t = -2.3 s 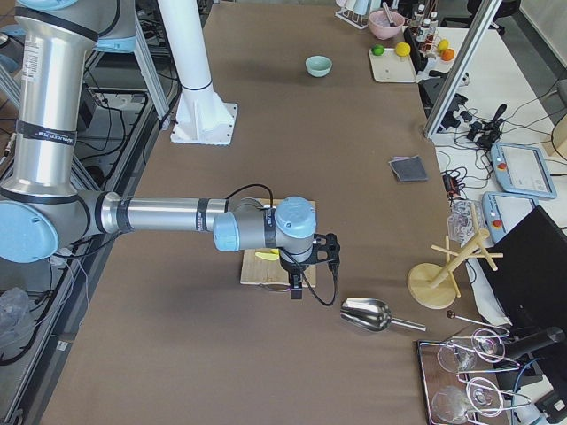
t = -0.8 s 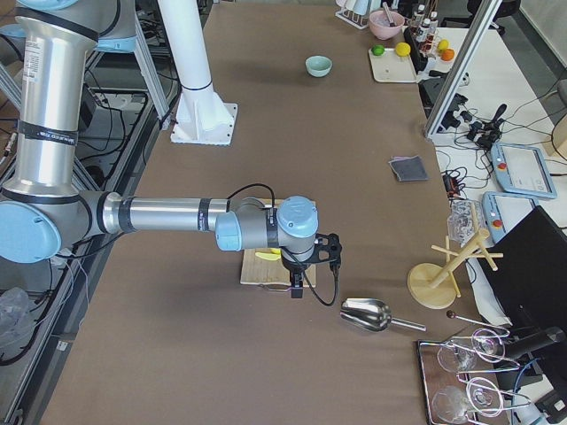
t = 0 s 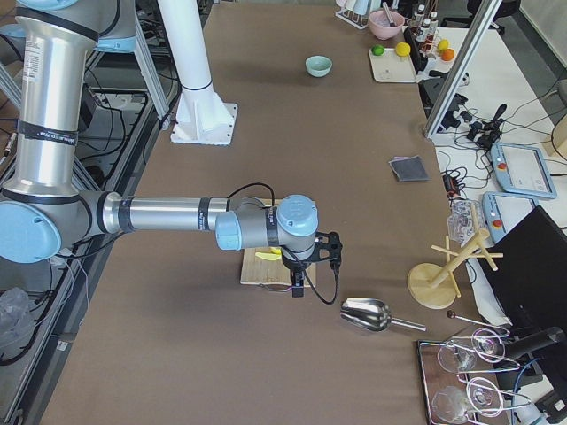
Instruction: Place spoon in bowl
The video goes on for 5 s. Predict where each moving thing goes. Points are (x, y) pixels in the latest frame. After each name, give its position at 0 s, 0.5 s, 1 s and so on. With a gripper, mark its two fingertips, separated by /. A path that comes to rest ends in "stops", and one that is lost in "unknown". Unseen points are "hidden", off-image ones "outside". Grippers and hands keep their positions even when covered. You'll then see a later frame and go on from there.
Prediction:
light green bowl: (319, 66) (319, 66) (319, 66) (319, 66) (319, 66) (319, 66) (319, 66) (319, 66) (319, 66) (318, 67) (310, 82)
robot's left gripper: outside outside outside (312, 5)/(307, 9) (316, 28)/(312, 33) (319, 44)/(313, 50) (321, 54)/(316, 59) (320, 58)/(317, 62) (320, 60)/(318, 63) (320, 62)/(320, 62) (320, 67)/(320, 67)
robot's right gripper: (297, 260)/(297, 290) (298, 259)/(299, 289) (299, 255)/(303, 285) (298, 238)/(303, 267) (301, 211)/(306, 237) (301, 200)/(306, 224) (300, 199)/(305, 222) (300, 198)/(305, 222) (300, 197)/(305, 221) (301, 196)/(304, 219) (301, 193)/(300, 215)

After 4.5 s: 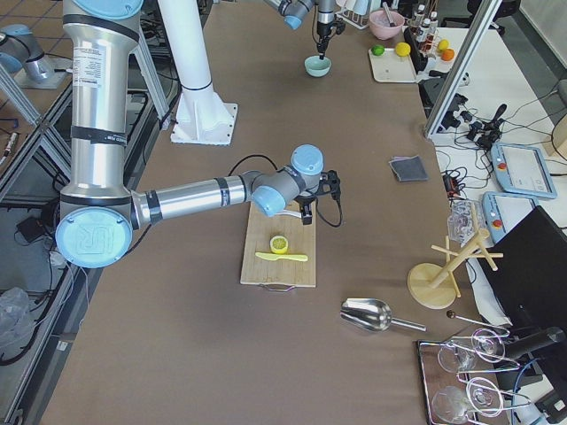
light green bowl: (318, 66) (311, 81) (303, 96) (296, 112) (294, 116) stops
white spoon: (284, 212) (284, 212) (284, 212) (284, 212) (284, 212) (284, 212) (284, 212) (284, 212) (284, 212) (284, 212) (288, 175)
robot's left gripper: (320, 62)/(320, 62) (320, 66)/(320, 67) (306, 89)/(306, 89) (296, 106)/(296, 107) (295, 112)/(295, 112) (293, 113)/(293, 114) (291, 114)/(291, 114) (295, 110)/(294, 112) (296, 99)/(292, 107) (299, 93)/(296, 101) (304, 67)/(300, 74)
robot's right gripper: (301, 196)/(305, 220) (302, 192)/(300, 215) (296, 195)/(293, 217) (294, 199)/(290, 220) (297, 202)/(292, 222) (295, 205)/(290, 222) (293, 205)/(289, 222) (292, 207)/(288, 222) (290, 209)/(288, 220) (290, 210)/(289, 214) (297, 180)/(296, 184)

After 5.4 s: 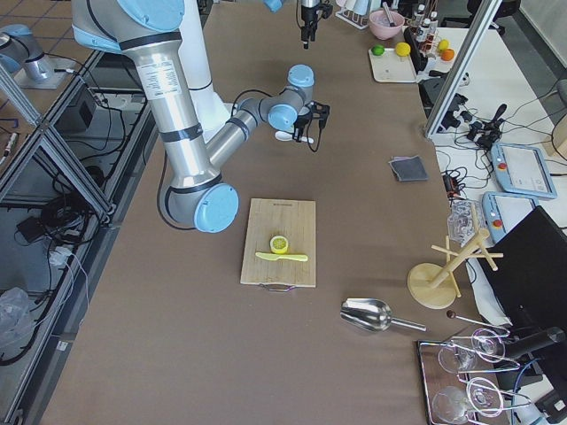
white spoon: (292, 137) (294, 132) (296, 126) (298, 120) hidden hidden hidden (300, 122) stops
robot's left gripper: (311, 43)/(304, 50) (315, 23)/(308, 30) (316, 22)/(309, 28) (316, 23)/(309, 29) (321, 14)/(314, 20) (325, 0)/(318, 7) outside/(318, 1) outside/(315, 3) outside/(317, 1) stops
robot's right gripper: (299, 137)/(298, 140) (302, 117)/(301, 120) (300, 115)/(299, 118) (307, 116)/(302, 130) (310, 138)/(305, 158) (316, 184)/(317, 207) (319, 226)/(323, 251) (321, 241)/(325, 268) stops

